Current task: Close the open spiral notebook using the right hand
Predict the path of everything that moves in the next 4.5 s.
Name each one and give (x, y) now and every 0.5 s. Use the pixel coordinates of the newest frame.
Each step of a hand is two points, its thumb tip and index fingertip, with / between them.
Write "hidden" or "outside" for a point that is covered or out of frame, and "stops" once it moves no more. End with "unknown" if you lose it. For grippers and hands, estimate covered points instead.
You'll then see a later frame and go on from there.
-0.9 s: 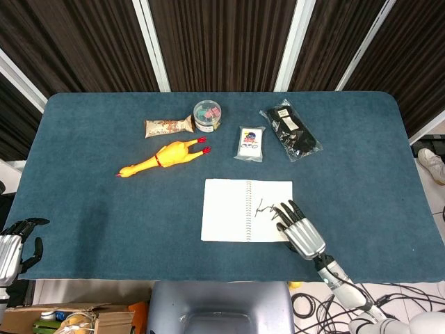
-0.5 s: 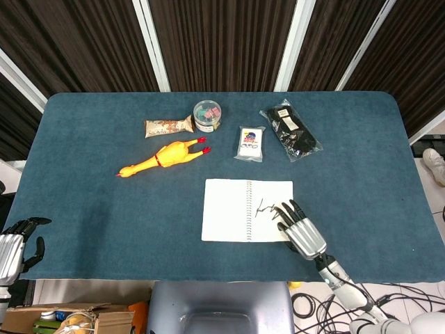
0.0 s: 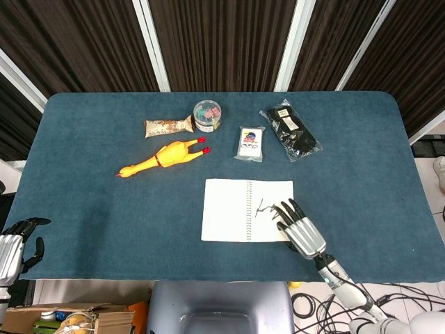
spiral notebook with tan cover: (247, 210) (247, 209) (242, 209) (234, 207) (224, 207) stops
left robot hand: (39, 238)/(51, 221) (42, 237)/(54, 221) (42, 237)/(53, 221) (41, 237)/(53, 221) (41, 237)/(52, 221) (42, 238)/(54, 221) (48, 238)/(60, 223) (50, 238)/(62, 223) (51, 238)/(63, 222) (47, 236)/(58, 220)
right robot hand: (284, 239)/(277, 223) (281, 235)/(273, 218) (270, 233)/(259, 214) (256, 233)/(243, 214) (238, 235)/(225, 216) (228, 234)/(211, 212) (219, 226)/(200, 201) (234, 225)/(213, 198) (301, 232)/(288, 196) (307, 236)/(296, 200)

